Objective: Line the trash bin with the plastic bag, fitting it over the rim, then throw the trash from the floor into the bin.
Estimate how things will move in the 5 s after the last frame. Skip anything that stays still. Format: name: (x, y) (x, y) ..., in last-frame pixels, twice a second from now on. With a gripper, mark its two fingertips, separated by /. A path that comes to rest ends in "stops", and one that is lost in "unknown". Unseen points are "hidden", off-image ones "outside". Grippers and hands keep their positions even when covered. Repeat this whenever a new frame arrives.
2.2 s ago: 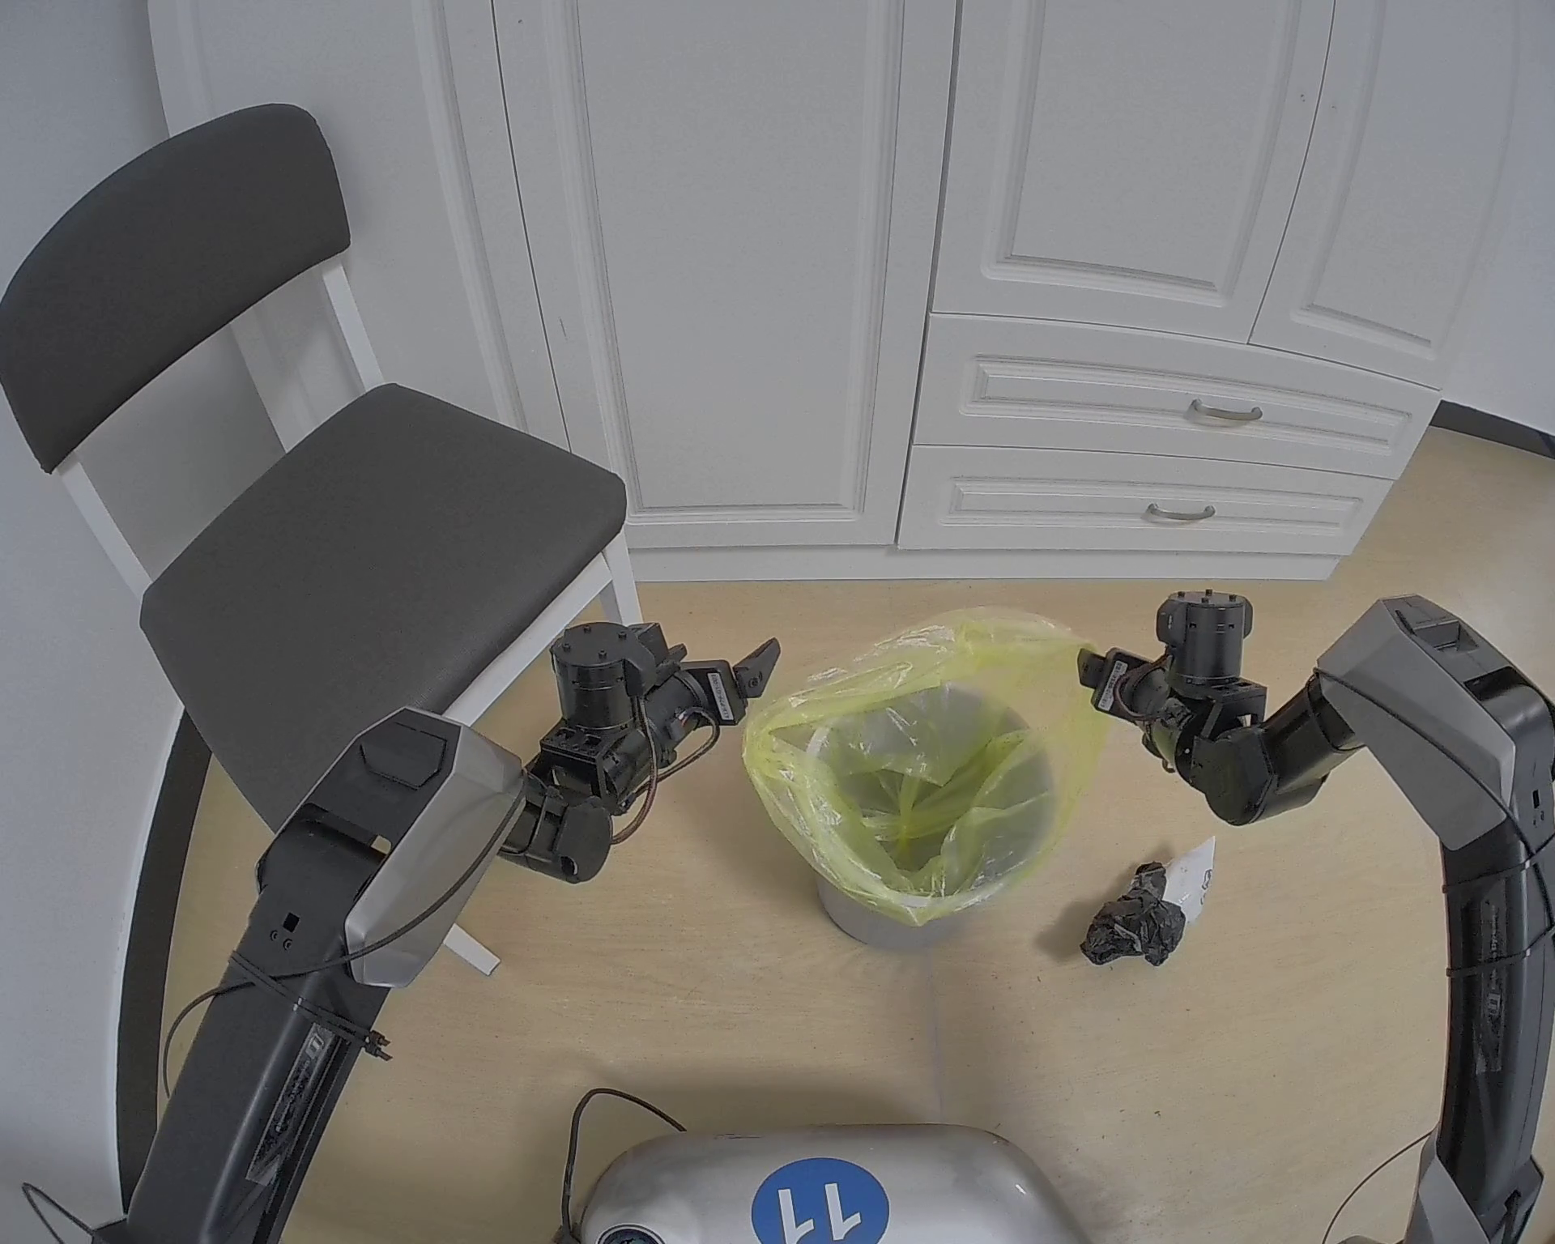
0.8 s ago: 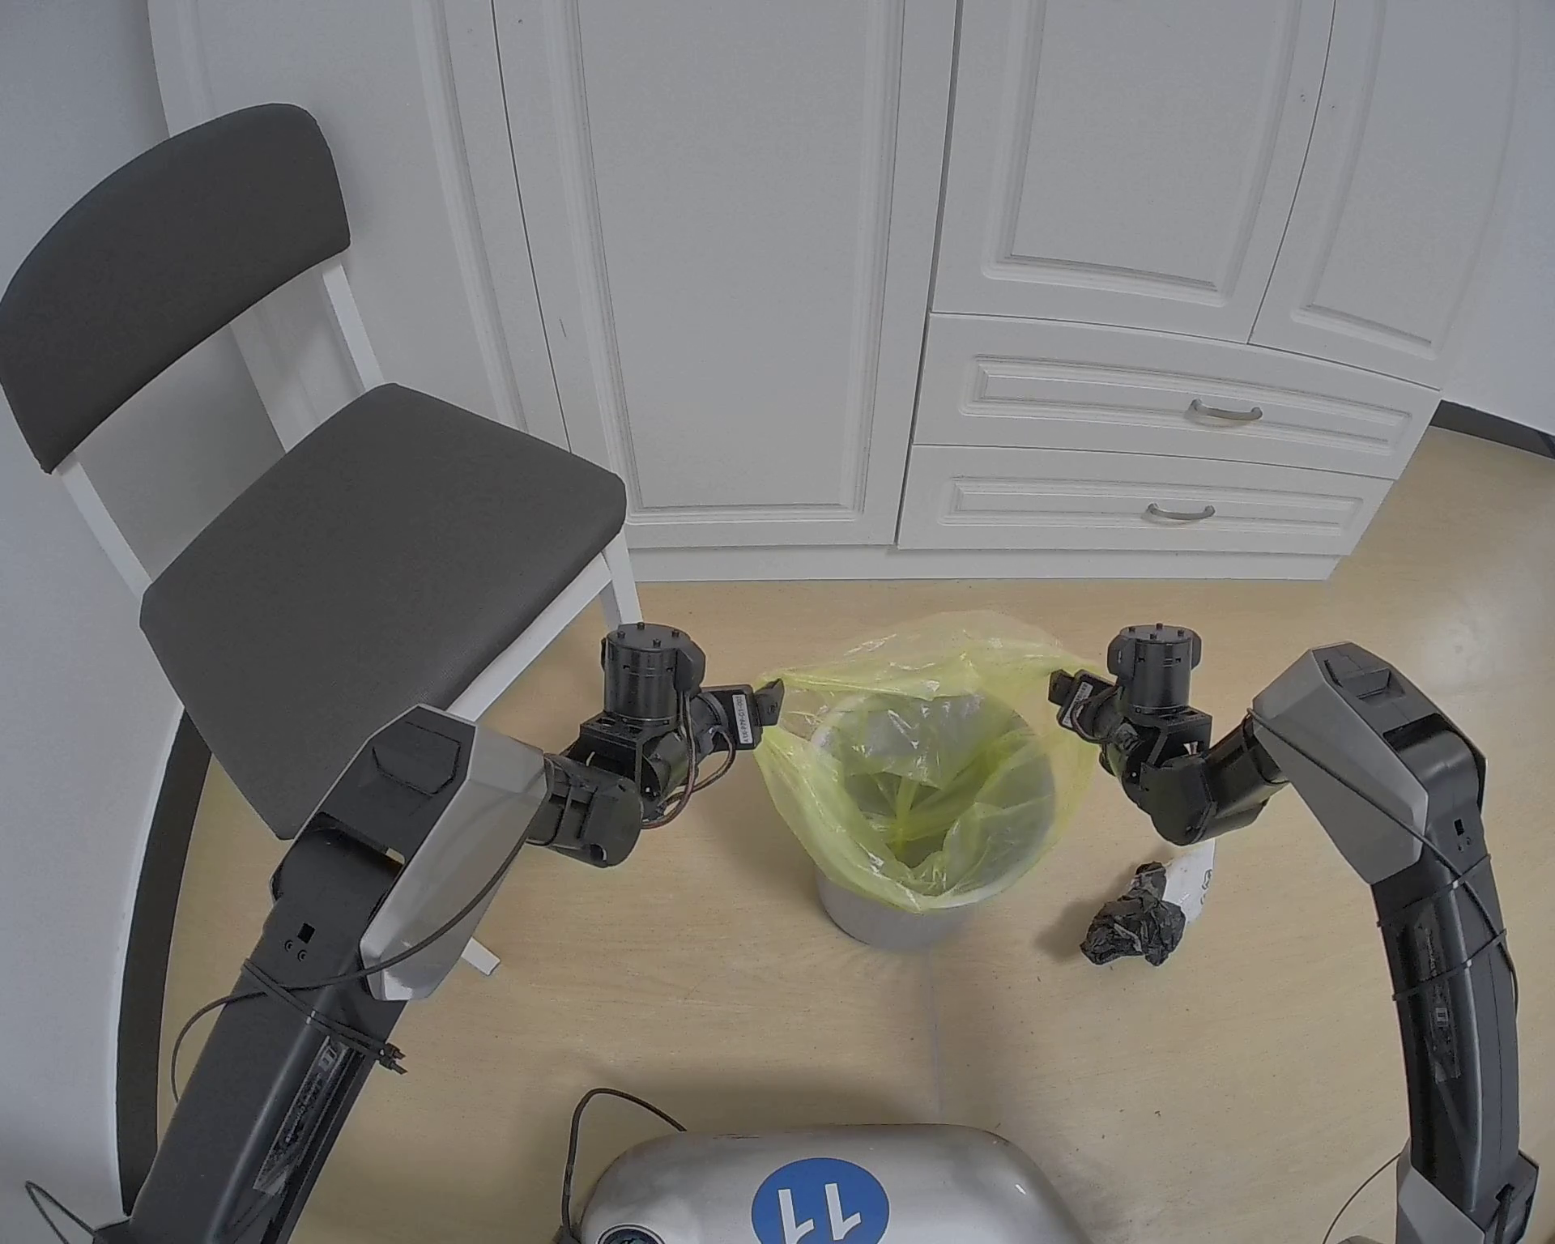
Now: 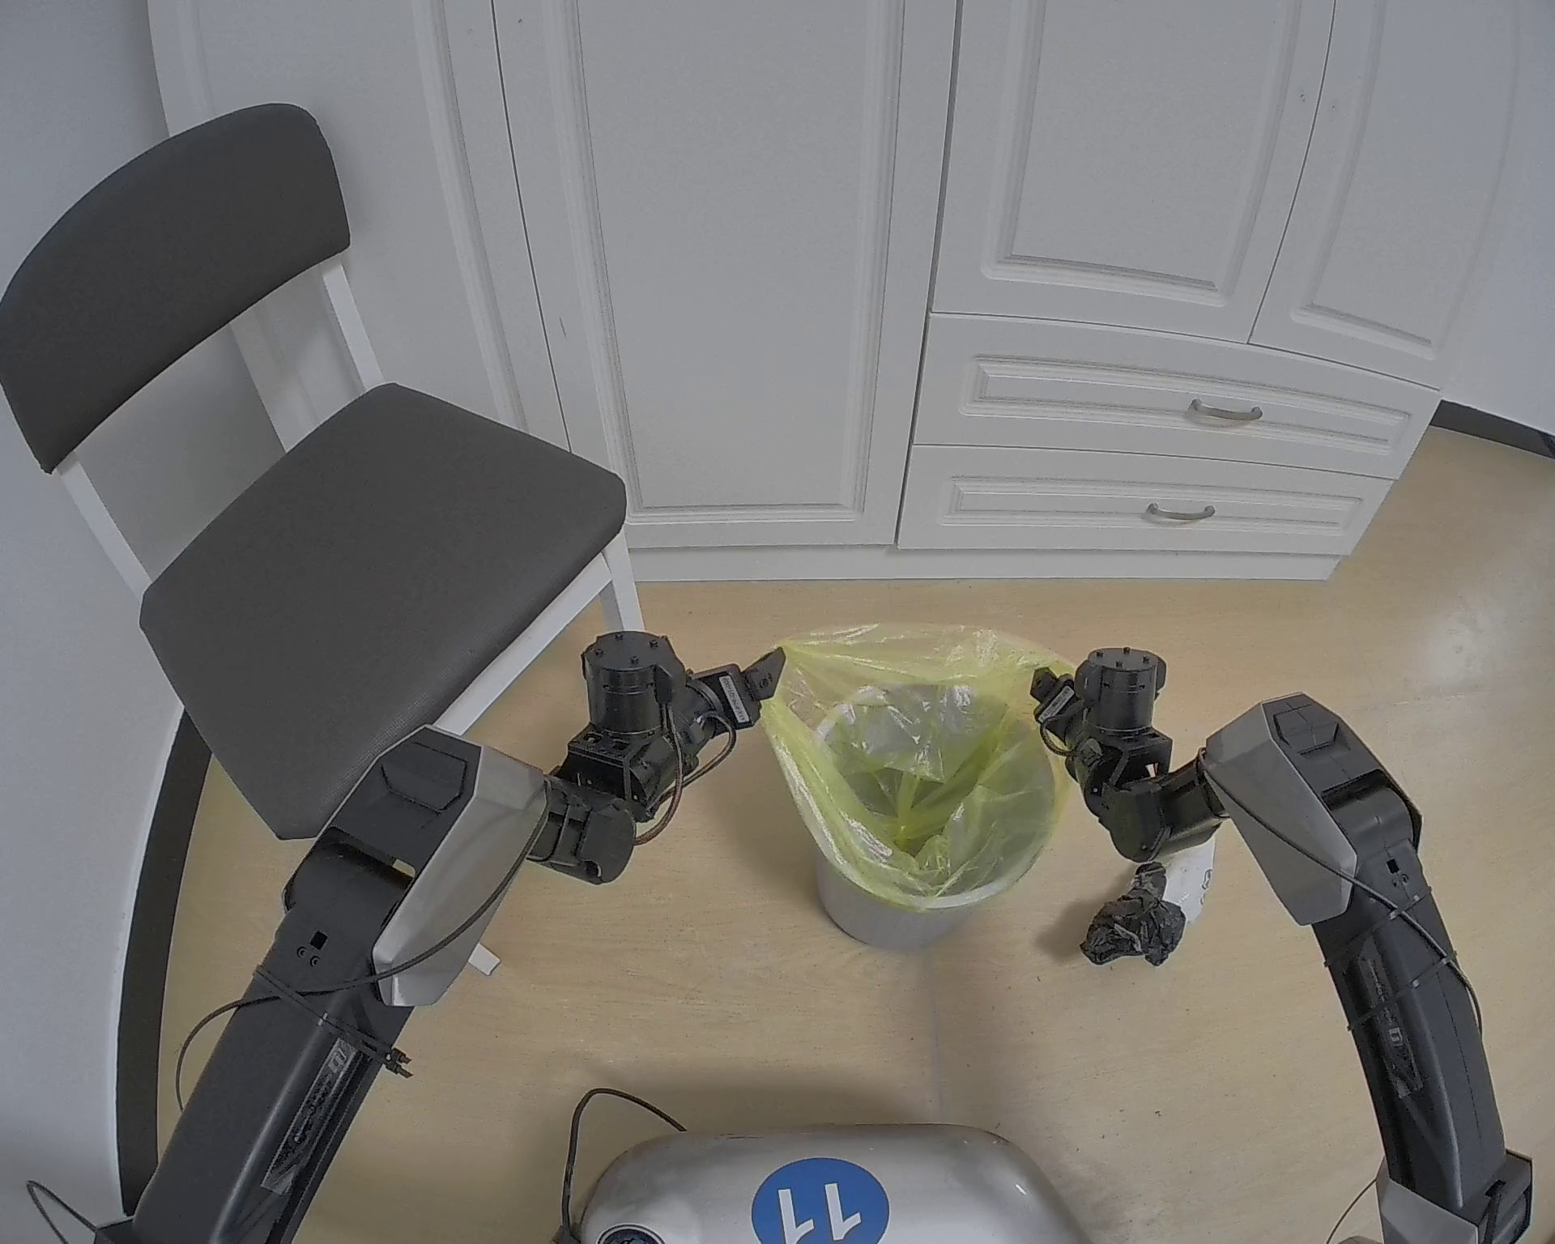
yellow plastic bag: (918, 758) (917, 760) (904, 790) (897, 795) (886, 797) (878, 808) (883, 807) (882, 818) (882, 826) (880, 833) (882, 842)
gray trash bin: (926, 811) (924, 812) (912, 828) (899, 839) (887, 842) stops
robot's left gripper: (692, 675)/(776, 652) (690, 681)/(773, 660) (687, 683)/(770, 663) (688, 677)/(771, 657) (673, 706)/(750, 690) (666, 732)/(744, 720) (682, 715)/(760, 706) (664, 731)/(741, 721) (634, 755)/(717, 753) (617, 769)/(703, 779) (613, 825)/(693, 857)
robot's right gripper: (1045, 671)/(1111, 722) (1043, 653)/(1107, 707) (1023, 733)/(1092, 779) (1028, 703)/(1098, 748) (1005, 716)/(1076, 760) (1006, 728)/(1076, 772) (1017, 687)/(1081, 738) (1013, 721)/(1080, 766) (1030, 731)/(1099, 774) (1037, 746)/(1113, 780) (1036, 864)/(1123, 865)

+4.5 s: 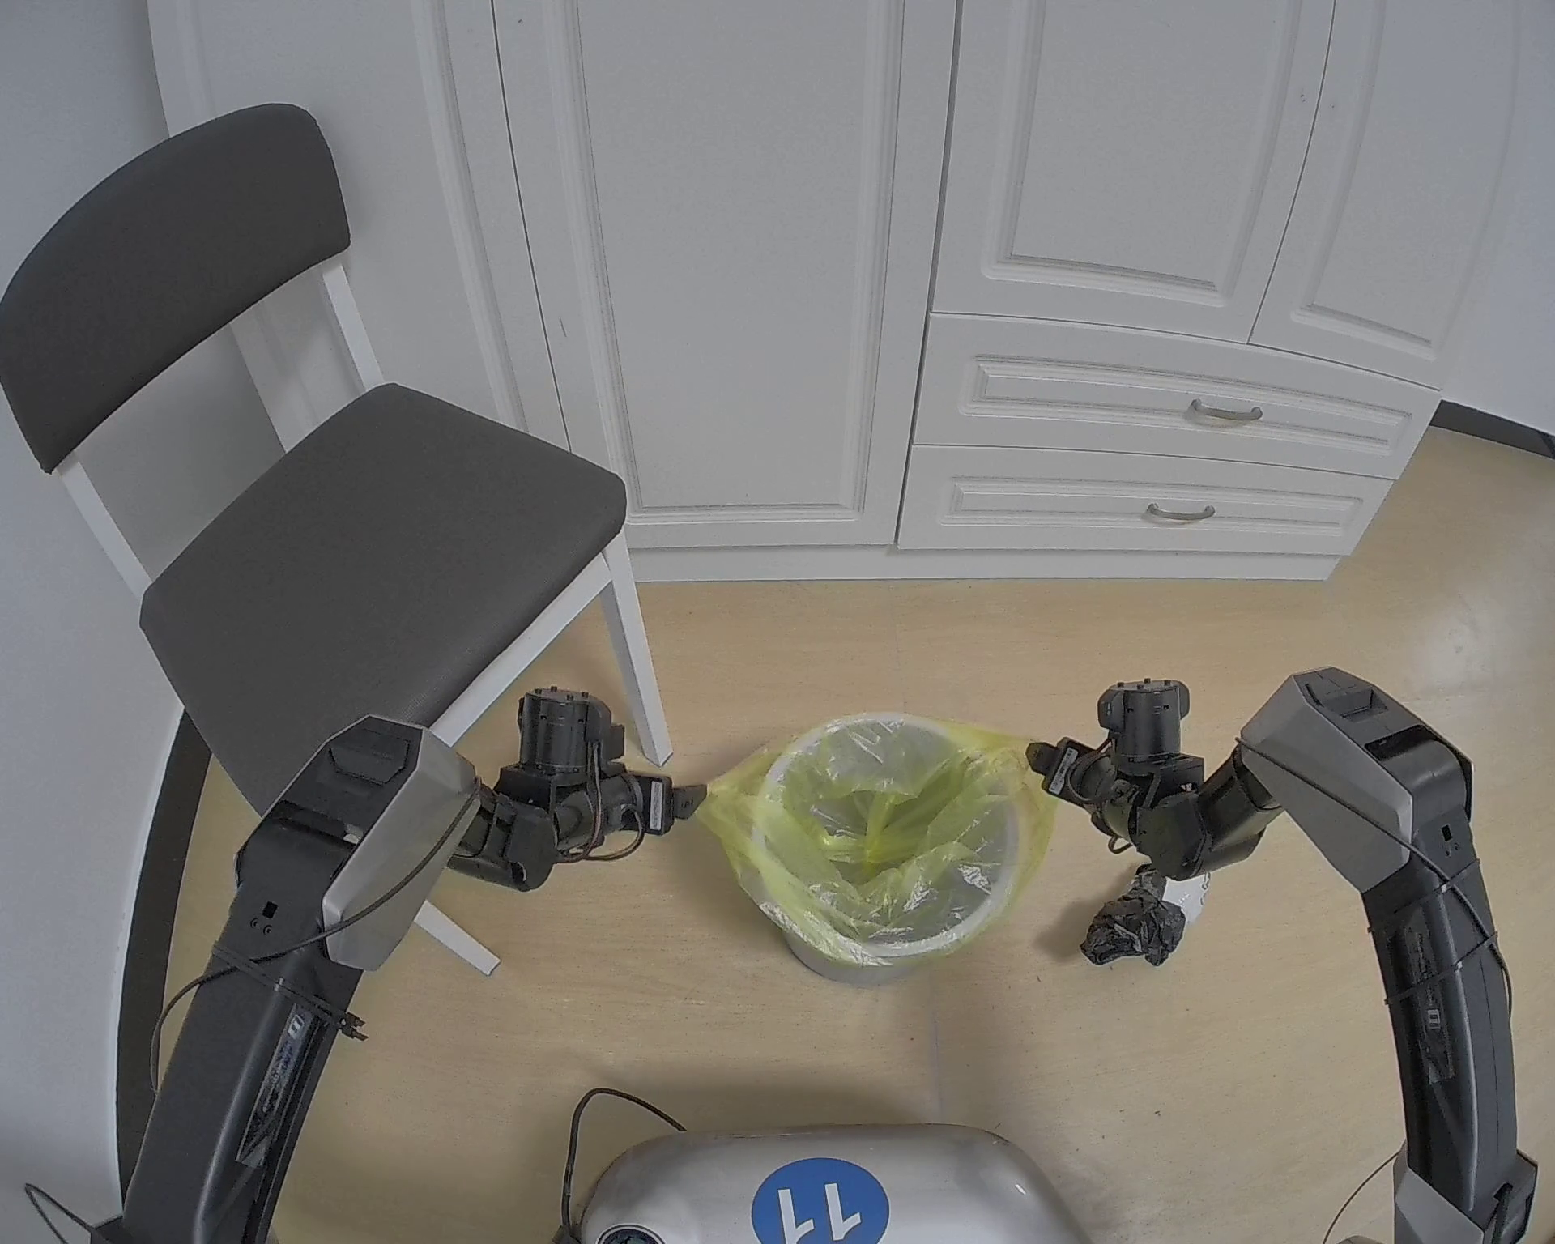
yellow plastic bag: (880, 833) (882, 843) (884, 853) (880, 863) (882, 870) (882, 872) (884, 872) (883, 872) (878, 872) stops
robot's left gripper: (616, 776)/(701, 789) (613, 823)/(693, 854) (598, 800)/(682, 819) (589, 742)/(679, 748) (627, 718)/(725, 719) (659, 754)/(760, 761) (710, 791)/(818, 809) (722, 816)/(826, 835) (666, 828)/(768, 864) (648, 833)/(750, 876) (650, 799)/(753, 838)
robot's right gripper: (1035, 751)/(1112, 783) (1036, 864)/(1124, 865) (1036, 925)/(1126, 904) (954, 1015)/(1049, 973) (924, 1048)/(1021, 994) (972, 1028)/(1067, 964) (1018, 970)/(1114, 912) (1048, 937)/(1140, 893) (1051, 947)/(1141, 903) (1048, 931)/(1139, 891) (1048, 931)/(1138, 891)

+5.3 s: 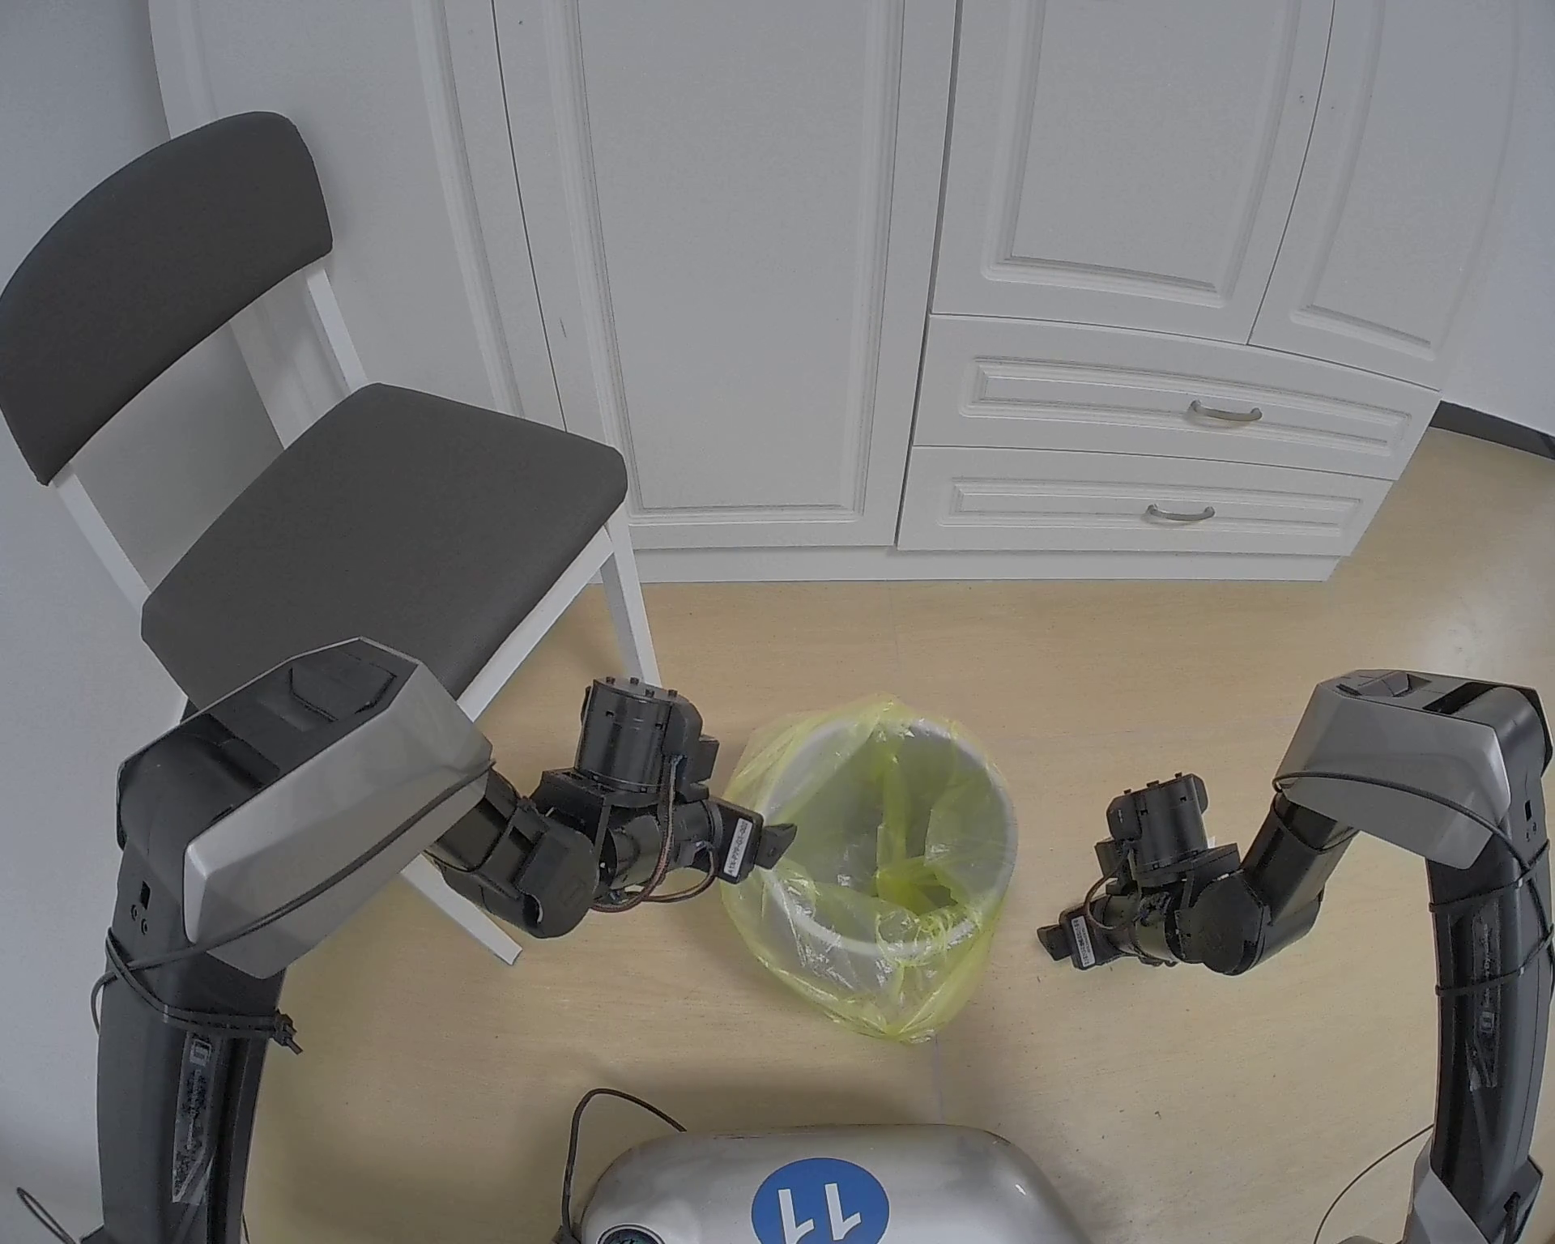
gray and white chair: (323, 500) (323, 500) (323, 500) (323, 500) (323, 500) (329, 499) (342, 496) (352, 501) stops
robot's left gripper: (689, 789)/(791, 829) (687, 755)/(796, 799) (448, 812)/(561, 857) (293, 889)/(339, 909) (300, 843)/(304, 845) (361, 794)/(365, 795) (420, 795)/(425, 796) (532, 799)/(537, 801) (512, 844)/(517, 846) (473, 955)/(478, 958) (638, 962)/(643, 967)
robot's right gripper: (1047, 932)/(1138, 892) (1042, 938)/(1132, 898) (1045, 931)/(1135, 894) (1055, 907)/(1145, 873) (1062, 897)/(1151, 865) (1066, 889)/(1155, 859) (1064, 887)/(1153, 857) (1066, 885)/(1155, 855) (1067, 884)/(1156, 854) (1073, 874)/(1163, 844) (1014, 851)/(1108, 843)

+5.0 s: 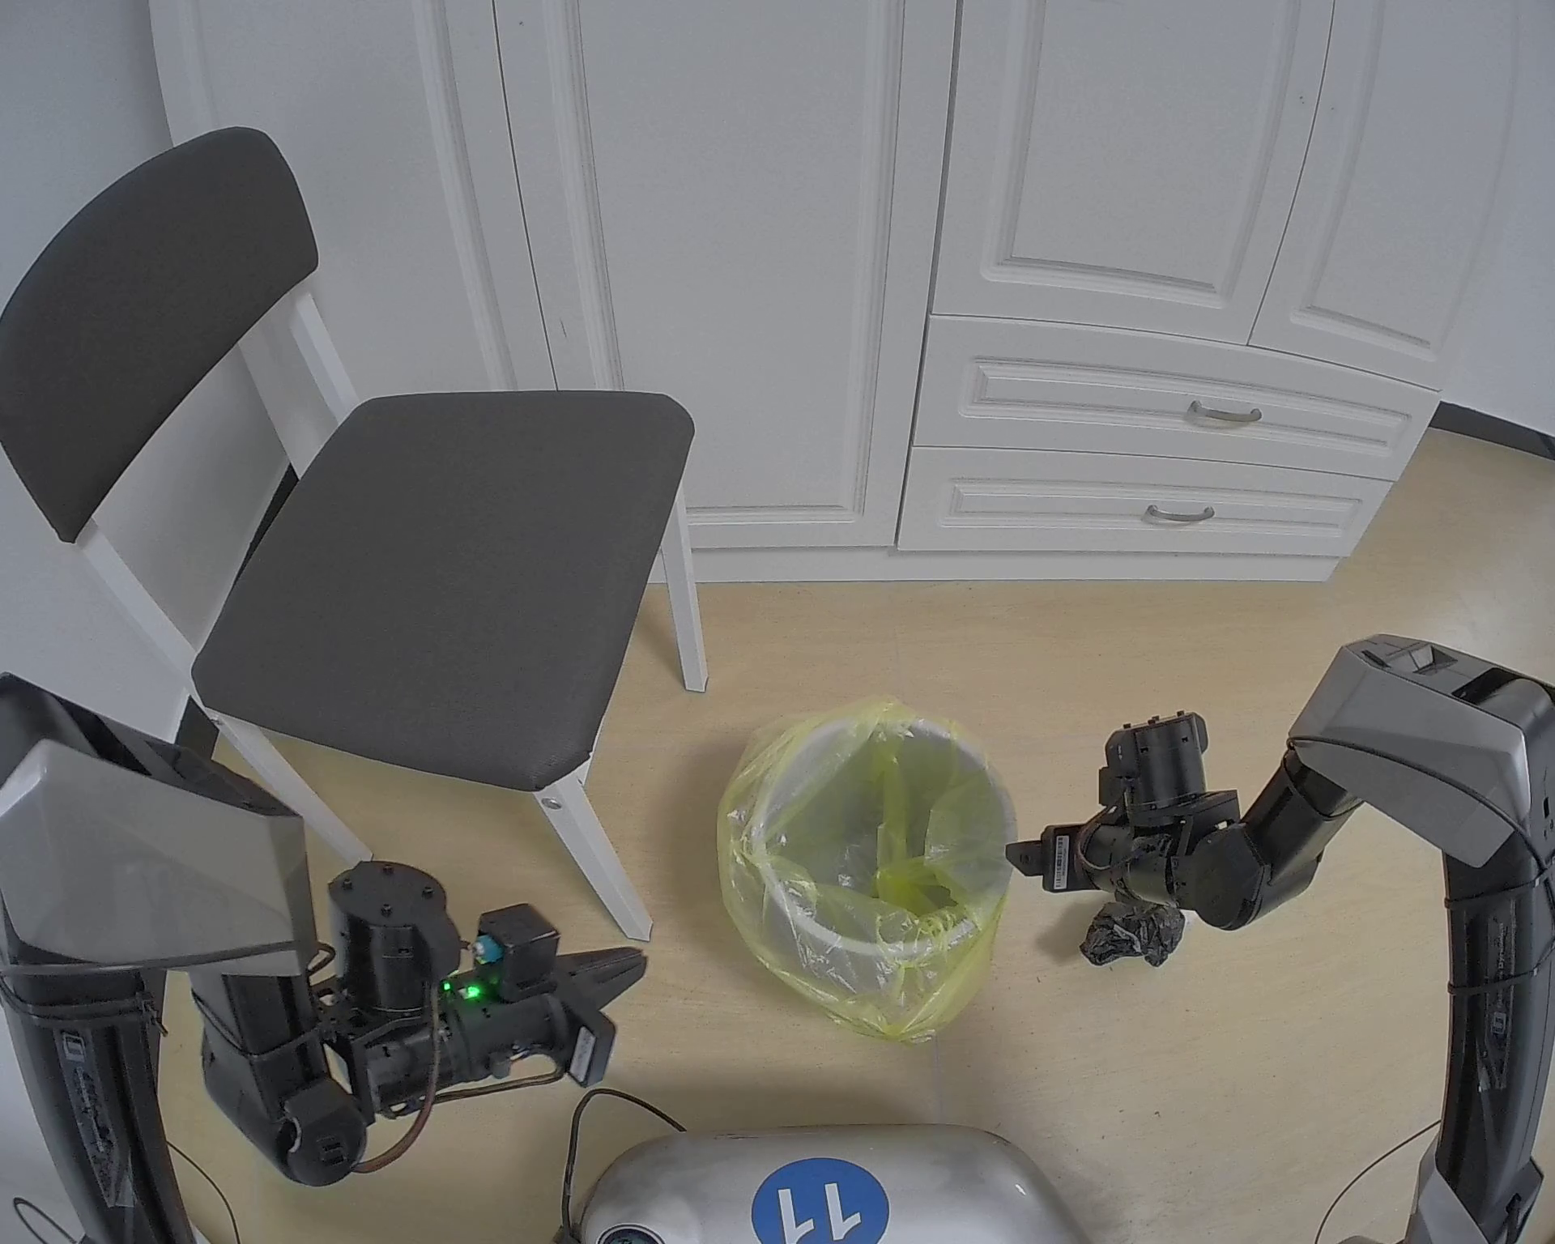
crumpled black and white wrapper: (1149, 909) (1149, 909) (1149, 909) (1149, 909) (1149, 909) (1149, 909) (1149, 909) (1149, 909) (1149, 909) (1140, 912) (1118, 921)
robot's left gripper: (638, 962)/(643, 967) (731, 848)/(830, 914) (816, 766)/(921, 809) (851, 838)/(950, 875) (824, 900)/(926, 938) (848, 875)/(955, 914) (847, 832)/(965, 861) (804, 862)/(934, 907) (750, 833)/(895, 891) (744, 861)/(885, 923) (741, 872)/(880, 934)
robot's right gripper: (1014, 851)/(1108, 843) (999, 840)/(1095, 832) (1033, 820)/(1126, 815) (1103, 798)/(1187, 798) (1114, 808)/(1197, 806) (1121, 811)/(1203, 808) (1143, 808)/(1220, 811) (1150, 831)/(1224, 842) (1134, 895)/(1207, 892) (1084, 909)/(1156, 889) (1116, 901)/(1125, 898)

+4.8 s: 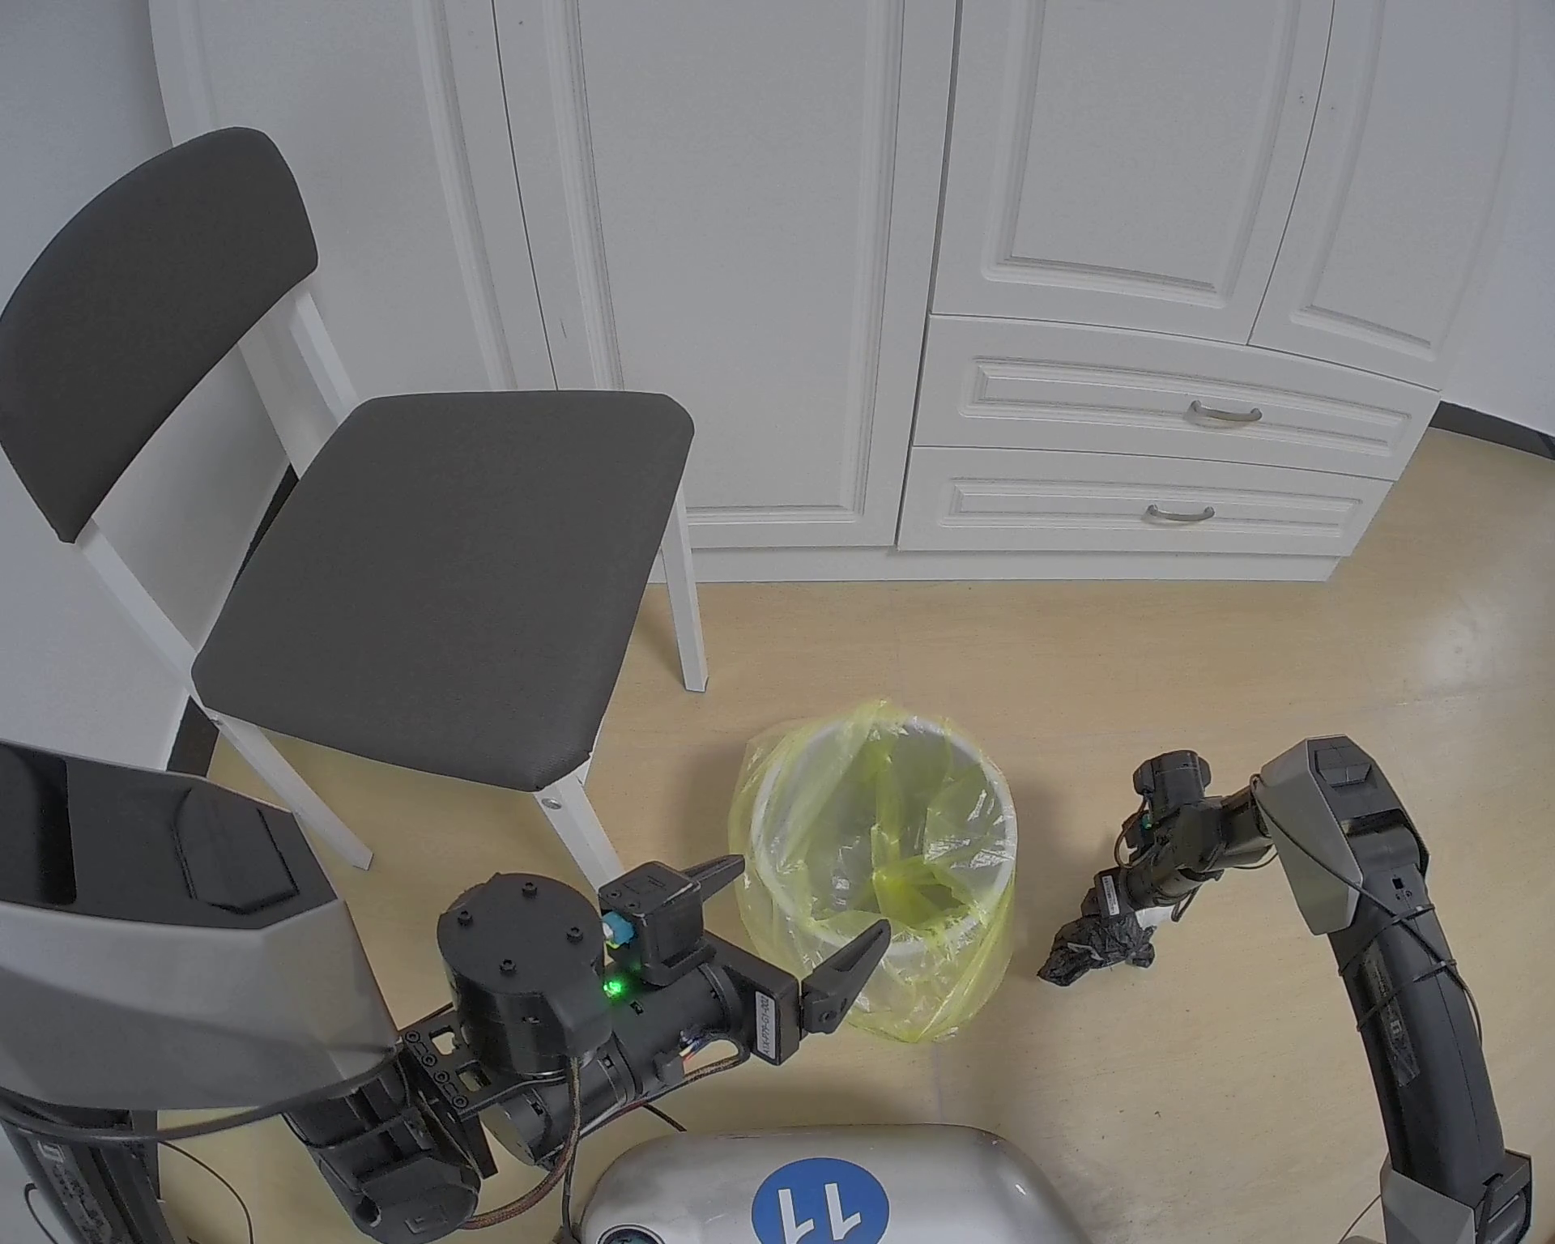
crumpled black and white wrapper: (1130, 916) (1111, 917) (1104, 891) (1109, 830) (1135, 741) (1000, 750) (845, 804) (851, 830) (857, 856) (863, 882) (865, 883)
robot's left gripper: (742, 868)/(881, 930) (734, 874)/(874, 933) (723, 850)/(868, 917) (660, 740)/(836, 821) (617, 684)/(808, 772) (606, 669)/(801, 757) (602, 666)/(795, 753) (601, 671)/(793, 757) (593, 665)/(783, 748) (591, 670)/(778, 749) (567, 659)/(751, 733)
robot's right gripper: (1089, 909)/(1150, 891) (1122, 898)/(1125, 897) (1115, 864)/(1119, 864) (1125, 833)/(1129, 834) (1160, 727)/(1165, 728) (961, 696)/(966, 697) (866, 787)/(870, 788) (911, 863)/(916, 863) (899, 859)/(904, 859) (843, 844)/(932, 852) (878, 815)/(975, 813)

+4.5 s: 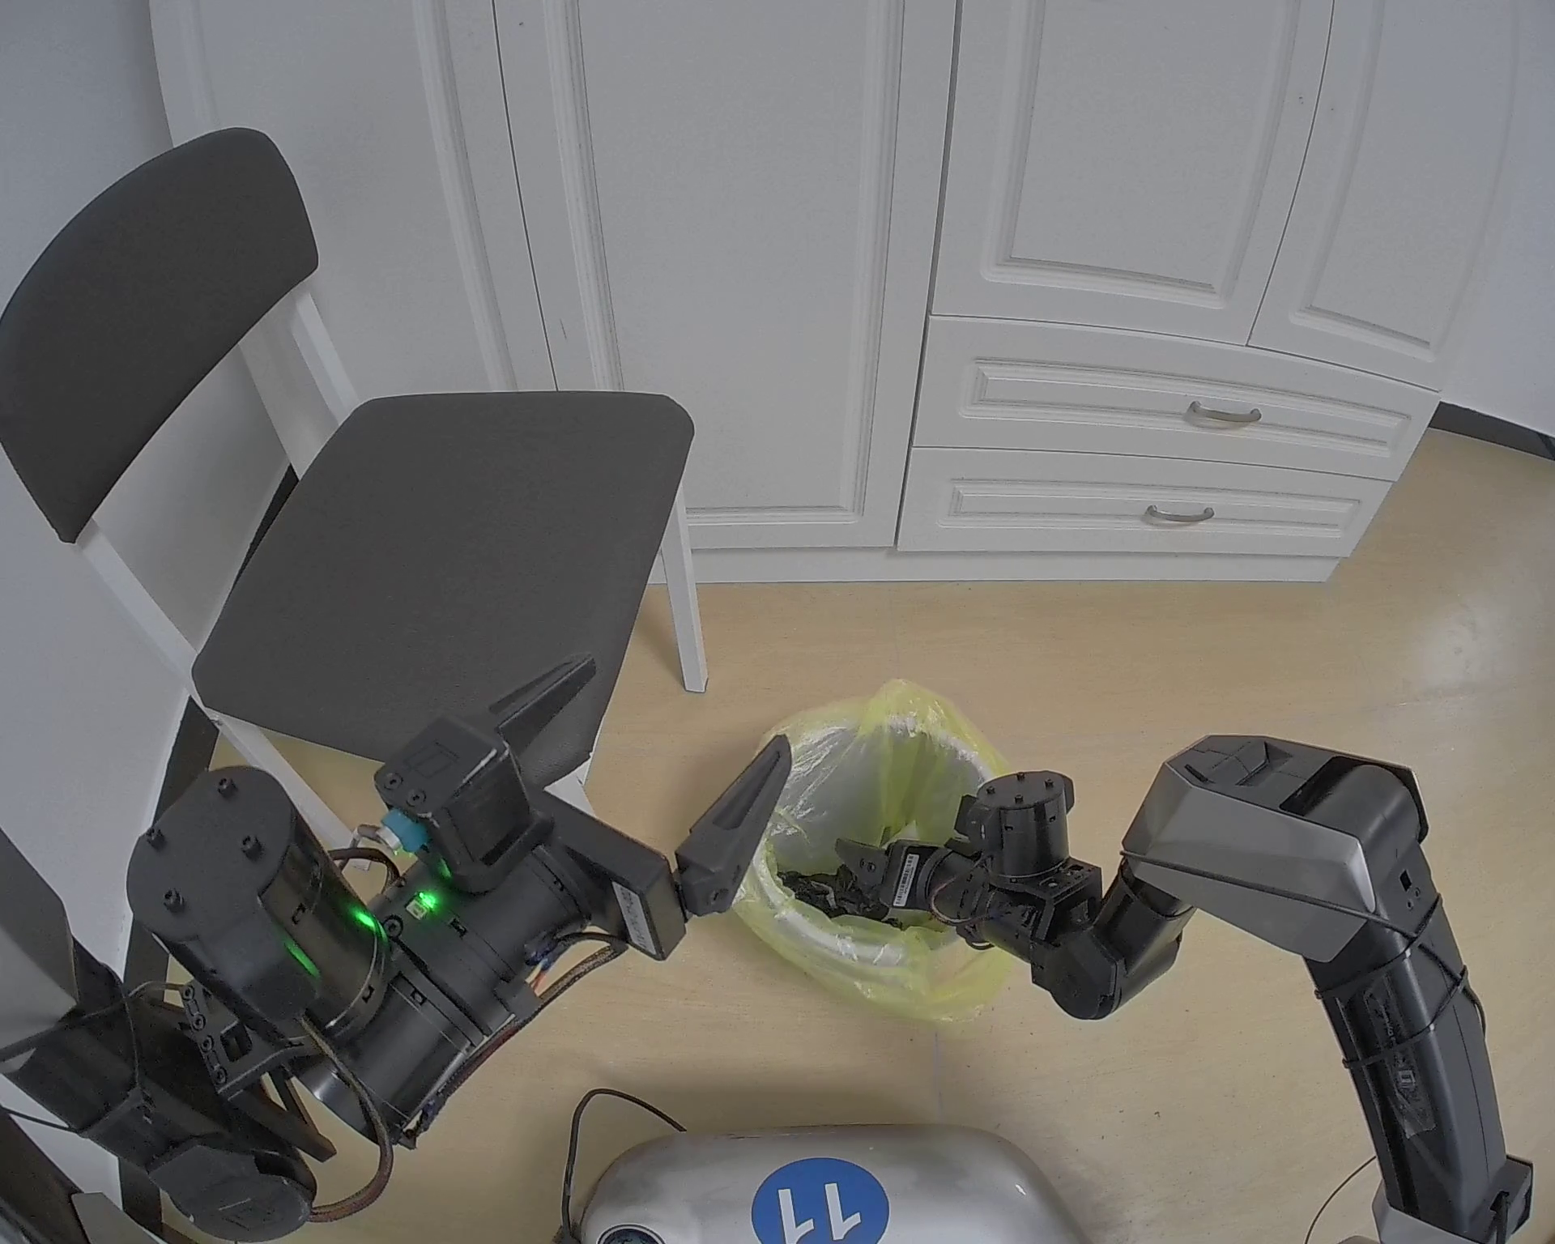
robot's left gripper: (591, 670)/(778, 749) (567, 659)/(751, 733) (553, 658)/(752, 750) (554, 664)/(752, 757) (568, 691)/(750, 768) (567, 685)/(750, 763) (443, 554)/(628, 598) (123, 440)/(251, 419) outside/(31, 551) outside outside
robot's right gripper: (843, 844)/(932, 852) (878, 815)/(975, 813) (904, 978)/(1007, 941) (932, 975)/(1030, 945) (977, 957)/(1074, 924) (994, 988)/(1091, 932) (1152, 814)/(1264, 794) (1420, 532)/(1517, 569) outside outside outside

